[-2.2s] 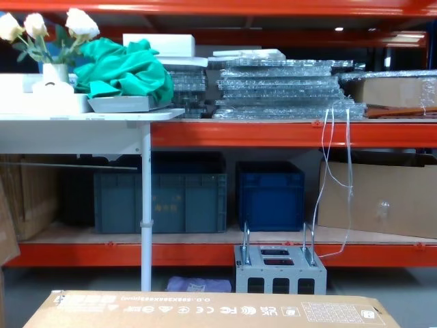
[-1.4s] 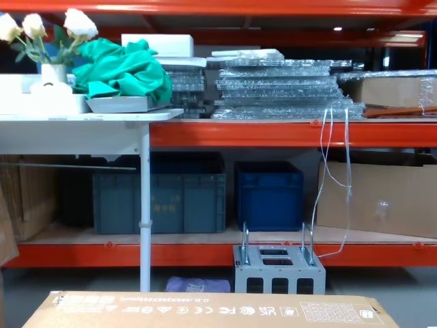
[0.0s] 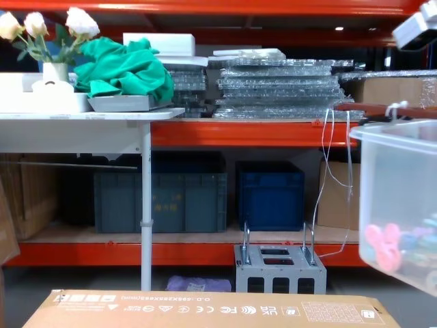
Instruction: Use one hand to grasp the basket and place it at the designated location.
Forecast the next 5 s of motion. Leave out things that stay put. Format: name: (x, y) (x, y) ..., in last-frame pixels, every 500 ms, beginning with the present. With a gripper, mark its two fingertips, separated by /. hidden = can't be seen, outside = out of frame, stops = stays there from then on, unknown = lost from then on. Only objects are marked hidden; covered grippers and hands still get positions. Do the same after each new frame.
clear plastic basket with brown wooden handle: (413, 202) (384, 223) (354, 245) (340, 261) (329, 274) (321, 287) (321, 302) (319, 312) (317, 317) stops
black two-finger gripper: outside outside (368, 204)/(365, 201) (362, 231)/(358, 228) (355, 266)/(352, 262) (359, 303)/(355, 299) (369, 327)/(364, 325) (374, 327)/(369, 327) (376, 327)/(370, 327) (374, 327)/(368, 327) (374, 327)/(366, 327)

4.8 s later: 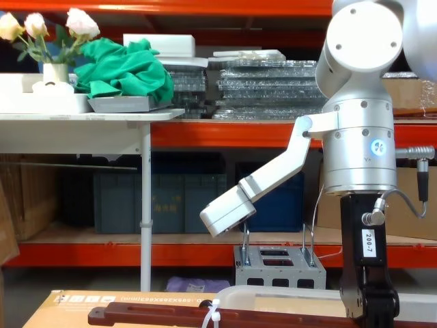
black two-finger gripper: (373, 327)/(367, 327) (377, 327)/(364, 327) (380, 327)/(361, 327) (381, 327)/(359, 327) (393, 327)/(368, 294) (406, 312)/(377, 286) (416, 266)/(386, 241) (417, 273)/(387, 245) (409, 296)/(379, 269) (398, 323)/(370, 302) (393, 327)/(364, 324)

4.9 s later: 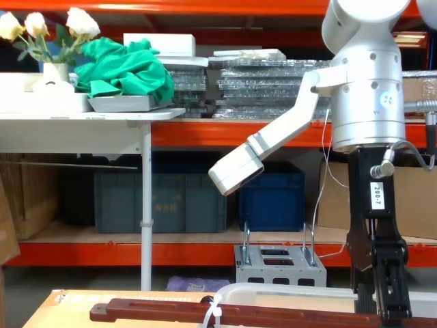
black two-finger gripper: (394, 327)/(365, 323) (391, 327)/(361, 327) (381, 327)/(352, 327) (372, 327)/(350, 327) stops

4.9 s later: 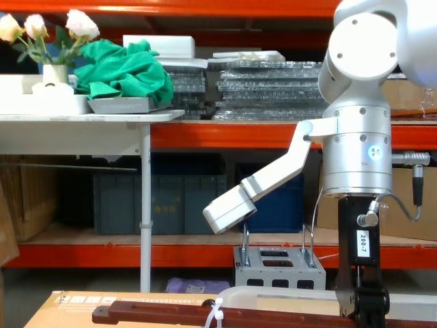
clear plastic basket with brown wooden handle: (318, 316) (318, 316) (318, 316) (318, 315) (318, 314) (318, 314) (319, 314) (320, 312) (323, 308) (331, 296) (348, 282)
black two-finger gripper: (372, 327)/(351, 327) (373, 327)/(352, 327) (373, 327)/(352, 327) (380, 327)/(355, 327) (383, 327)/(356, 327) (383, 327)/(357, 327) (380, 327)/(362, 327) (377, 327)/(367, 327) (374, 327)/(369, 327) (377, 320)/(373, 317) outside

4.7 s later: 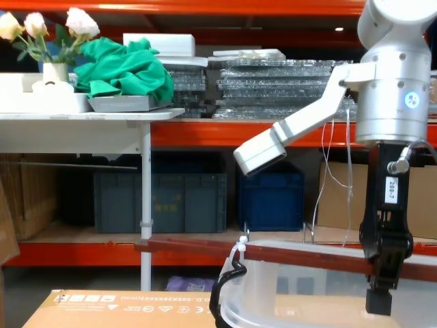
clear plastic basket with brown wooden handle: (335, 290) (356, 277) (378, 263) (399, 249) (423, 253) (434, 260) hidden hidden hidden hidden hidden

